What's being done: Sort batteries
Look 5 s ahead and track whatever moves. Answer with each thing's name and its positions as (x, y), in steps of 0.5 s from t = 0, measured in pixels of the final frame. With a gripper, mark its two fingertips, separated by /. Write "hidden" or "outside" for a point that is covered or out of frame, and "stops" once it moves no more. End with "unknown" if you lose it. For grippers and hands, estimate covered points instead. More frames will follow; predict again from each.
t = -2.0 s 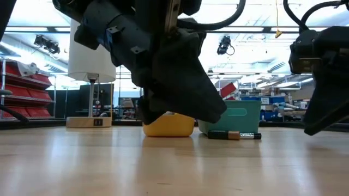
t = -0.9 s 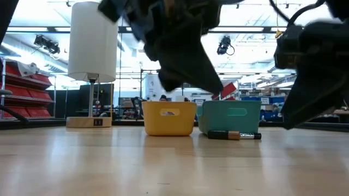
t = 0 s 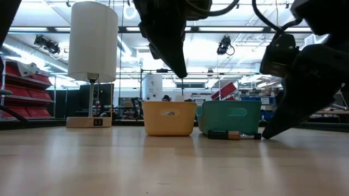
yellow plastic bin: (169, 119) (164, 118) (158, 118) stops
green plastic bin: (229, 118) (217, 118) (210, 119) stops
black and silver battery: (246, 136) (245, 136) (246, 136) (245, 136) (245, 136) (243, 136) (233, 81) (212, 94) hidden hidden hidden
robot's left gripper: (183, 76)/(183, 76) (162, 90)/(162, 90) (130, 88)/(130, 88) (123, 81)/(124, 80) (131, 75)/(131, 74) (130, 74)/(130, 74) (147, 59)/(147, 58) (150, 56)/(150, 55) (171, 40)/(171, 39) (162, 75)/(166, 68) (157, 81)/(159, 76)
robot's right gripper: (267, 133)/(264, 136) (248, 129)/(245, 132) (240, 126)/(237, 130) (259, 131)/(247, 134) (256, 150)/(243, 145) (246, 146)/(244, 145) (229, 83)/(229, 83) (209, 92)/(209, 92) (208, 96)/(208, 96) (225, 87)/(226, 91) (261, 110)/(252, 110)

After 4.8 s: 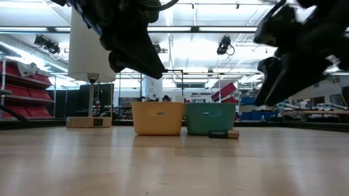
black and copper battery: (224, 134) (222, 135) (221, 134) (208, 93) (198, 54) (197, 48) (194, 41) (190, 34) (190, 32) (179, 42) (159, 58)
robot's left gripper: (160, 77)/(163, 71) (145, 87)/(146, 83) (147, 84)/(148, 79) (179, 52)/(180, 44) (184, 49)/(188, 38) (184, 38)/(188, 26) (188, 41)/(190, 27) (190, 39)/(191, 34) (190, 37)/(190, 32) (180, 47)/(181, 44) (160, 61)/(161, 59)
robot's right gripper: (266, 105)/(257, 104) (248, 144)/(241, 136) (230, 143)/(229, 141) (213, 85)/(213, 86) (202, 55)/(202, 57) (208, 52)/(208, 54) (203, 42)/(203, 44) (199, 33)/(199, 36) (197, 29)/(197, 32) (189, 36)/(192, 44) (191, 58)/(197, 64)

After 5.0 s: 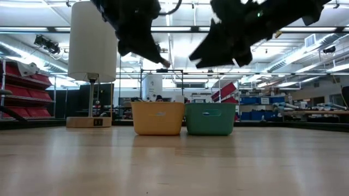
yellow plastic bin: (158, 118) (158, 118) (158, 118) (154, 118) (151, 118) (149, 118) (149, 118) (149, 118) (156, 118) (155, 117) (153, 118)
green plastic bin: (210, 119) (210, 119) (209, 119) (206, 119) (203, 119) (201, 119) (202, 119) (202, 119) (207, 118) stops
black and copper battery: (159, 58) (152, 78) (147, 94) hidden hidden hidden hidden hidden hidden hidden hidden
robot's left gripper: (160, 61)/(161, 59) (142, 91)/(143, 90) (145, 97)/(147, 95) (143, 94)/(150, 89) (132, 99)/(138, 97) (138, 93)/(144, 88) (142, 54)/(146, 49) (128, 105)/(131, 103) (136, 111)/(140, 108) (132, 107)/(136, 103) (136, 79)/(137, 78)
robot's right gripper: (191, 58)/(197, 64) (200, 74)/(207, 77) (210, 80)/(215, 81) (222, 91)/(226, 89) (231, 101)/(235, 99) (234, 98)/(235, 100) (240, 58)/(240, 62) (244, 96)/(245, 101) (227, 106)/(229, 110) (229, 104)/(229, 107) (226, 90)/(227, 94)

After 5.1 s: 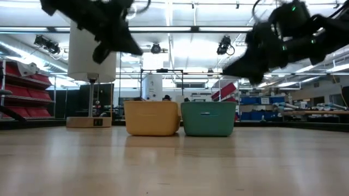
robot's left gripper: (141, 61)/(141, 60) (144, 28)/(144, 28) (113, 20)/(113, 20) (105, 51)/(105, 50) (100, 54)/(100, 54) (83, 46)/(83, 45) (80, 42)/(80, 42) (81, 46)/(81, 46) (75, 32)/(75, 31) (83, 42)/(83, 42) (88, 51)/(88, 51)
robot's right gripper: (223, 75)/(223, 79) (228, 6)/(228, 6) (266, 5)/(266, 5) (288, 18)/(288, 18) (278, 9)/(278, 9) (274, 6)/(274, 6) (267, 18)/(267, 18) (271, 23)/(271, 23) (283, 21)/(283, 21) (277, 35)/(277, 35) (278, 47)/(278, 47)

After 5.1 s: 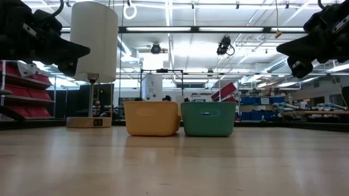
robot's right gripper: (278, 49)/(278, 49) (276, 60)/(276, 60) stops

